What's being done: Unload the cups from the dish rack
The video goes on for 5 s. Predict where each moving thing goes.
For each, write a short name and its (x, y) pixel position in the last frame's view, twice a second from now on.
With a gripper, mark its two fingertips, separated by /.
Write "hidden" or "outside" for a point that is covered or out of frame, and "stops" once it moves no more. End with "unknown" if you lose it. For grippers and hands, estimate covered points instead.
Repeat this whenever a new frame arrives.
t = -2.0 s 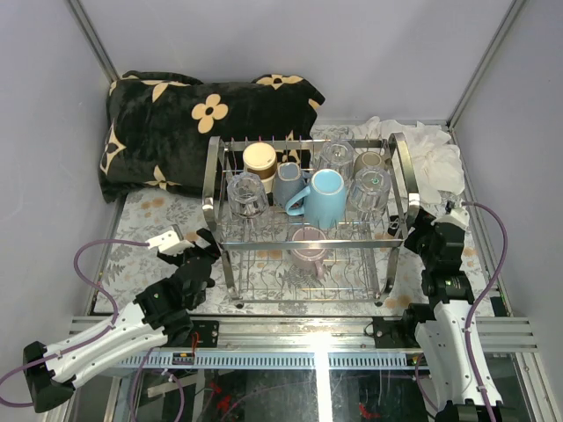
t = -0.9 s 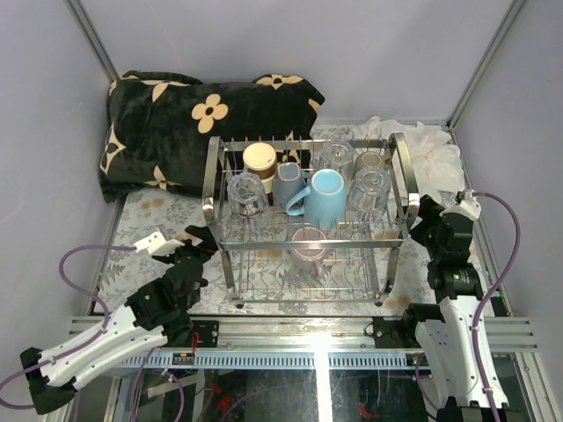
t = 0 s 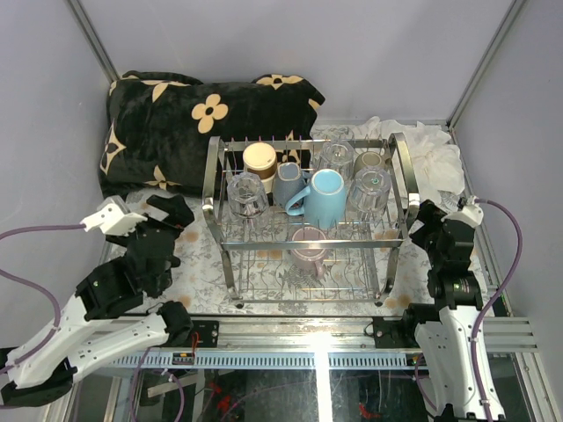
left gripper: (193, 219)/(152, 198) (209, 190)/(171, 175) (235, 159)/(202, 151) (255, 170)/(221, 159) (268, 181)/(234, 167) (272, 188)/(237, 171) (272, 192)/(235, 173) (272, 194)/(234, 175) (270, 191)/(232, 174) (268, 187)/(231, 174) (266, 178)/(229, 170)

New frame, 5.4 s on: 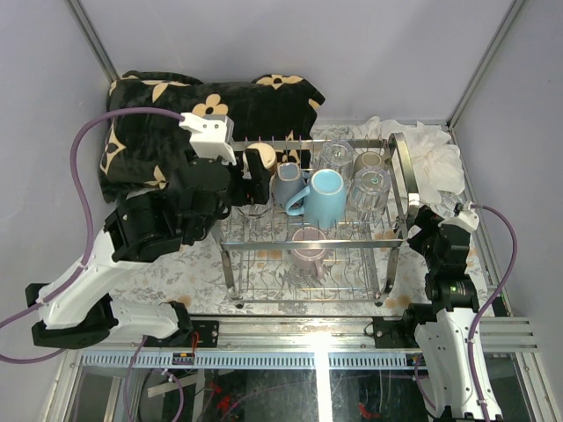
clear faceted glass: (252, 196) (248, 196) (245, 196) (244, 196) (246, 196) (245, 196) (234, 195) (237, 195) (245, 196) (252, 196) (252, 196)
left gripper: (265, 171)/(228, 167) (262, 169)/(226, 167) (257, 169)/(223, 167) (260, 180)/(225, 172) (264, 185)/(229, 175) (263, 186)/(228, 176) (246, 186)/(214, 171) (252, 190)/(219, 174) (261, 189)/(227, 175) (270, 188)/(235, 177) (271, 191)/(236, 178)

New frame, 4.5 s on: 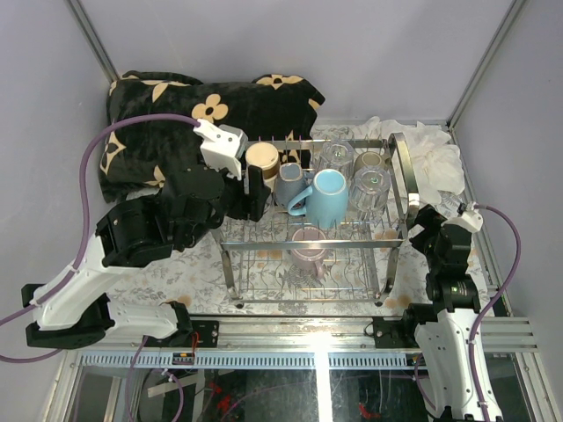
clear faceted glass: (252, 196) (252, 196) (252, 196) (239, 190) (230, 188) (228, 188) (236, 182) (240, 171) (248, 160) (281, 156) (288, 143)
left gripper: (270, 188)/(235, 177) (271, 191)/(236, 178) (269, 191)/(235, 178) (254, 188)/(223, 172) (246, 184)/(215, 169) (242, 183)/(211, 171) (247, 175)/(217, 164) (249, 163)/(221, 153) (254, 149)/(227, 140) (290, 148)/(261, 137) (296, 134)/(266, 124)
right gripper: (410, 239)/(427, 205) (410, 239)/(427, 205) (410, 239)/(427, 205) (410, 239)/(427, 205) (412, 233)/(427, 201) (423, 202)/(433, 181) (429, 189)/(438, 162) (405, 176)/(419, 156) (396, 172)/(400, 149) (402, 124)/(397, 106) (352, 87)/(342, 78)

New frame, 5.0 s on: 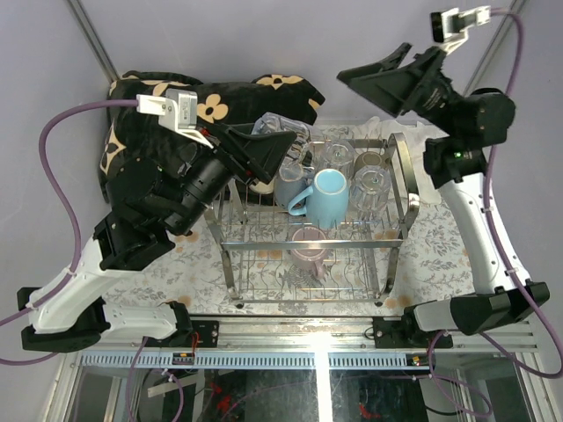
clear faceted glass: (289, 142) (264, 141) (256, 141) (254, 143) (251, 144) (272, 143) (299, 140) (352, 131) (450, 113) hidden hidden
left gripper: (296, 133)/(267, 123) (269, 131)/(242, 124) (259, 132)/(233, 126) (254, 133)/(229, 128) (250, 135)/(225, 130) (242, 136)/(219, 132) (233, 138)/(211, 132) (233, 142)/(210, 137) (252, 156)/(220, 152) (256, 166)/(223, 159) (250, 169)/(218, 159)
right gripper: (348, 84)/(338, 76) (321, 134)/(312, 125) (300, 152)/(294, 142) (282, 156)/(282, 145) (264, 159)/(271, 147) (277, 159)/(286, 148) (299, 159)/(310, 148) (344, 150)/(357, 141) (427, 128)/(444, 127) (432, 139)/(447, 131) (422, 109)/(437, 102)

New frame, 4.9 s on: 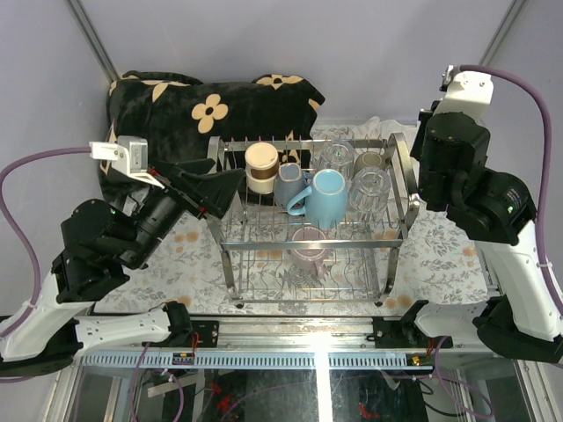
clear faceted glass: hidden hidden hidden (428, 190) (421, 200) (413, 208) stops
left gripper: (245, 171)/(214, 160) (280, 159)/(246, 152) (288, 130)/(252, 124) (272, 127)/(236, 122) (261, 132)/(224, 128) (258, 136)/(222, 132) (260, 138)/(224, 135) (264, 142)/(230, 137) (269, 153)/(235, 145) (272, 171)/(239, 162) (280, 174)/(246, 164)
right gripper: (421, 114)/(436, 106) (427, 77)/(440, 77) (423, 116)/(435, 112) (419, 168)/(431, 164) (412, 196)/(424, 193) (404, 204)/(416, 201) (399, 204)/(413, 199) (397, 179)/(420, 192) (413, 163)/(430, 175) stops

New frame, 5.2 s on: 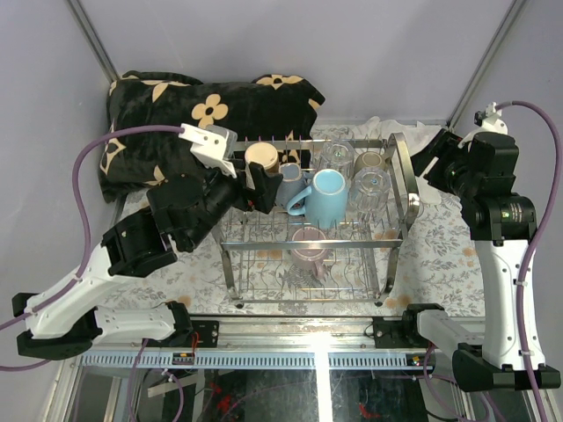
grey-blue mug: (291, 185) (291, 185) (291, 185) (292, 185) (293, 184) (294, 184) (292, 183) (282, 180) (278, 173) (280, 168) (283, 162)
light blue mug: (325, 199) (325, 199) (327, 199) (329, 199) (333, 199) stops
left gripper: (283, 175)/(249, 164) (300, 189)/(266, 173) (306, 185)/(272, 170) (309, 181)/(275, 168) (311, 182)/(278, 170) (312, 185)/(280, 172) (310, 185)/(279, 172) (300, 181)/(269, 167) (298, 171)/(265, 158) (301, 164)/(268, 151) (305, 156)/(271, 145)
right gripper: (411, 167)/(428, 180) (411, 167)/(428, 180) (411, 167)/(428, 180) (411, 168)/(427, 181) (410, 169)/(426, 182) (409, 170)/(425, 183) (408, 171)/(424, 184) (408, 170)/(425, 183) (407, 164)/(427, 178) (402, 142)/(420, 156) (397, 120)/(414, 133)

